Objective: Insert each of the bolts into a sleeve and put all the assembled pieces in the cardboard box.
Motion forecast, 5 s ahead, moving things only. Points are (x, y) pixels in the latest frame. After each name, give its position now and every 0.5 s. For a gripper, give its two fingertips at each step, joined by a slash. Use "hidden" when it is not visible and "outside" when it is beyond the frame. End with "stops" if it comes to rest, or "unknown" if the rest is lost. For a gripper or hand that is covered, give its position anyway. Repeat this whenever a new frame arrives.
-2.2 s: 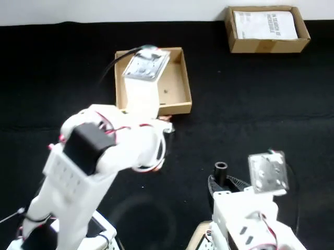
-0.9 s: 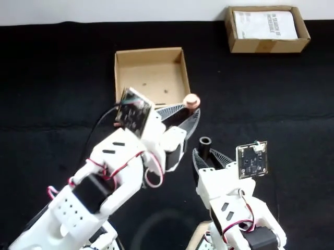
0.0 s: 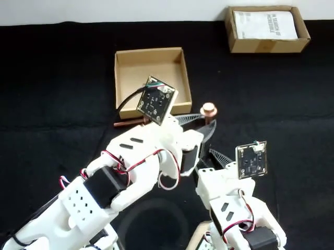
copper bolt: (207, 122) (203, 120) (201, 121) (204, 129) (200, 131) (200, 121) (201, 110) hidden (168, 81) (166, 86) (163, 92)
black sleeve: (205, 148) (204, 148) (204, 148) (204, 149) (201, 145) (200, 128) (200, 110) hidden hidden hidden hidden
left gripper: (204, 116)/(216, 120) (199, 113)/(211, 117) (197, 114)/(209, 118) (200, 122)/(212, 126) (187, 130)/(197, 133) (145, 134)/(153, 136) (102, 138)/(109, 139) (76, 133)/(81, 133) (74, 138)/(79, 137) stops
right gripper: (195, 149)/(210, 149) (195, 150)/(210, 150) (194, 150)/(209, 150) (195, 150)/(209, 150) (192, 148)/(207, 147) (192, 132)/(206, 130) (191, 115)/(206, 112) (176, 79)/(185, 73) (164, 82)/(170, 74) (161, 92)/(168, 84) (159, 102)/(170, 95)

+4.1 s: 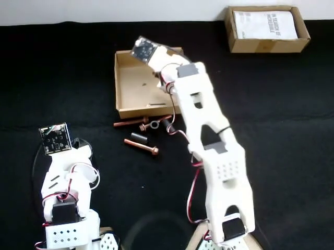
copper bolt: (168, 81) (165, 87) (163, 94) (160, 100) stops
black sleeve: (169, 127) (169, 127) (169, 127) (169, 127) hidden hidden hidden hidden hidden (279, 142) hidden
left gripper: (75, 139)/(80, 139) (75, 139)/(80, 138) (75, 139)/(80, 138) (75, 139)/(80, 138) (75, 139)/(80, 138) (75, 139)/(80, 138) (75, 139)/(80, 138) (76, 140)/(82, 139) (83, 146)/(88, 147) (88, 150)/(95, 151) (100, 142)/(108, 146)
right gripper: (162, 84)/(167, 76) (160, 94)/(168, 86) (159, 105)/(170, 97) (157, 115)/(171, 107) (160, 123)/(174, 115) (163, 130)/(176, 122) (166, 126)/(175, 122) (183, 117)/(193, 113) (229, 128)/(245, 127) (276, 143)/(296, 146) (323, 169)/(333, 177)

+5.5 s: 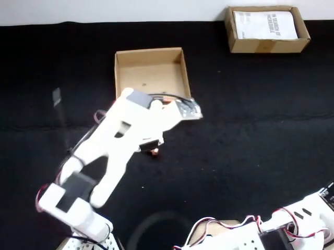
copper bolt: (141, 146) (141, 146) (142, 145) (141, 147) hidden hidden (158, 135) (177, 123) (203, 107) stops
black sleeve: hidden hidden hidden hidden hidden (239, 142) (213, 151) (204, 151) (205, 145) (204, 137) (204, 135)
left gripper: (146, 130)/(145, 146) (145, 136)/(141, 150) (144, 141)/(142, 149) (144, 144)/(142, 149) (165, 123)/(164, 130) (154, 118)/(161, 124) (152, 121)/(163, 127) (171, 110)/(184, 115) (197, 94)/(210, 98) stops
right gripper: (333, 184)/(333, 195) (333, 185)/(333, 196) (332, 182)/(333, 193) (332, 182)/(333, 192) (306, 159)/(320, 164) (229, 138)/(245, 139) (204, 149)/(219, 147) (195, 150)/(210, 147) (197, 144)/(211, 140) (195, 136)/(210, 132) (195, 134)/(209, 130)

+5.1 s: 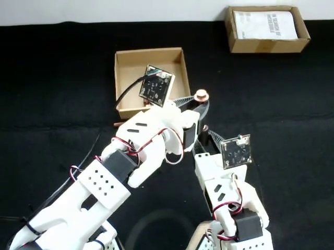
copper bolt: (202, 110) (201, 118) (204, 138) (209, 134) (210, 91) hidden hidden hidden (161, 86) (160, 88) (159, 90)
black sleeve: (204, 135) (204, 135) (204, 137) (209, 133) (210, 91) hidden hidden hidden hidden hidden hidden
left gripper: (196, 96)/(209, 101) (196, 106)/(208, 111) (186, 123)/(205, 137) (137, 172)/(151, 184) (107, 146)/(116, 151) (76, 136)/(82, 137) (43, 142)/(50, 142) (47, 144)/(54, 143) (51, 145)/(58, 145) stops
right gripper: (195, 134)/(209, 130) (195, 134)/(208, 130) (196, 136)/(210, 133) (201, 127)/(217, 126) (199, 87)/(216, 86) (189, 73)/(202, 69) (170, 80)/(176, 71) (163, 85)/(169, 77) (157, 90)/(163, 82) (153, 105)/(162, 96) (150, 123)/(162, 112)

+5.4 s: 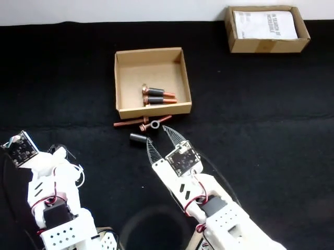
left gripper: (53, 145)/(59, 145) (53, 145)/(59, 145) (53, 145)/(60, 145) (53, 145)/(60, 145) (55, 145)/(61, 145) (56, 144)/(63, 144) (56, 145)/(63, 145) (56, 146)/(63, 146) (59, 147)/(66, 147) stops
right gripper: (147, 138)/(163, 126) (154, 147)/(167, 138) (149, 139)/(163, 131) (148, 127)/(160, 122) (149, 121)/(160, 116) (150, 114)/(160, 109) (175, 151)/(184, 146) (179, 151)/(187, 146) (176, 152)/(185, 147) (174, 153)/(185, 146) (171, 146)/(184, 139)

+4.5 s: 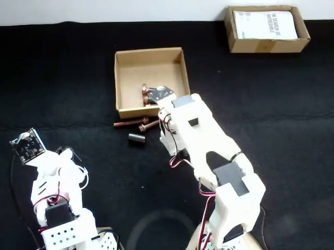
left gripper: (59, 147)/(66, 147) (59, 147)/(66, 147) (59, 147)/(66, 147) (59, 147)/(66, 147) (59, 147)/(66, 147) (65, 151)/(73, 151) (78, 134)/(87, 133) (98, 120)/(110, 123) (125, 122)/(138, 129) (139, 124)/(149, 132) (147, 120)/(155, 127)
right gripper: (174, 153)/(185, 146) (171, 146)/(184, 139) (172, 148)/(183, 142) (173, 148)/(181, 144) (175, 148)/(183, 143) (183, 135)/(192, 131) (200, 139)/(209, 135) (206, 158)/(214, 155) (206, 160)/(215, 157) stops

